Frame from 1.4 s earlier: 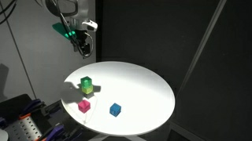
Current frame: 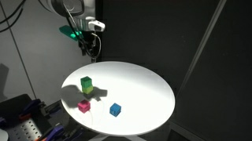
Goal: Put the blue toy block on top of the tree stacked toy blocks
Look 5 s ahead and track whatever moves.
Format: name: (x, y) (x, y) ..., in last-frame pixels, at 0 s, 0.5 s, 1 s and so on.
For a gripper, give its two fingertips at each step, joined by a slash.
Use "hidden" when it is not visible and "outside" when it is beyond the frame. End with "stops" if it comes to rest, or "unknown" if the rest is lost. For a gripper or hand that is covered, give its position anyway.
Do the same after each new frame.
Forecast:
gripper: (93, 62)/(84, 56) (100, 64)/(92, 58) (106, 65)/(98, 59) (111, 71)/(103, 65) (117, 78)/(107, 72) (121, 87)/(111, 80) (122, 95)/(112, 88) (123, 101)/(112, 94) (121, 102)/(111, 95) stops

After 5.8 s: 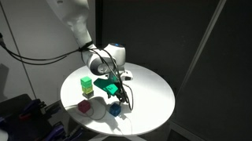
blue toy block: (115, 110) (115, 110) (115, 110) (115, 110) (115, 110) (116, 111) (115, 111) (115, 107) (114, 101) (111, 95) (106, 88)
gripper: (120, 105)/(110, 98) (121, 107)/(110, 100) (122, 108)/(111, 102) (122, 110)/(112, 103) (122, 111)/(112, 105) (121, 112)/(113, 107) (119, 112)/(113, 108) (119, 108)/(113, 105) (119, 103)/(112, 100) (115, 95)/(108, 93) (110, 88)/(103, 86)

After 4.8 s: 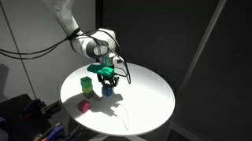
blue toy block: (108, 90) (104, 85) (100, 82) (99, 80) (98, 80) (98, 79) (96, 76) (94, 74) (91, 71) (89, 70) (87, 70)
gripper: (112, 91)/(105, 89) (108, 86)/(101, 84) (104, 82)/(97, 80) (103, 81)/(96, 78) (103, 81)/(96, 78) (101, 80)/(95, 78) (100, 77)/(93, 75) (98, 75)/(92, 73) (95, 72)/(89, 70) (92, 71)/(86, 69) (91, 70)/(85, 69)

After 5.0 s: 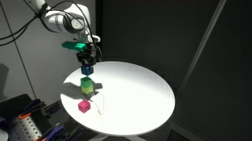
blue toy block: (87, 70) (86, 70) (86, 71) (86, 72) (86, 73) (87, 75) stops
gripper: (91, 70)/(85, 69) (89, 70)/(83, 69) (90, 72)/(84, 70) (90, 73)/(84, 71) (90, 73)/(84, 72) (91, 73)/(82, 70) (92, 71)/(82, 69) (92, 67)/(82, 65) (90, 64)/(79, 62) (88, 61)/(75, 59) (87, 61)/(76, 59)

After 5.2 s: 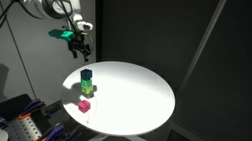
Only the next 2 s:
gripper: (86, 62)/(76, 59) (82, 63)/(72, 59) (80, 62)/(70, 58) (79, 61)/(68, 57) (79, 60)/(68, 56)

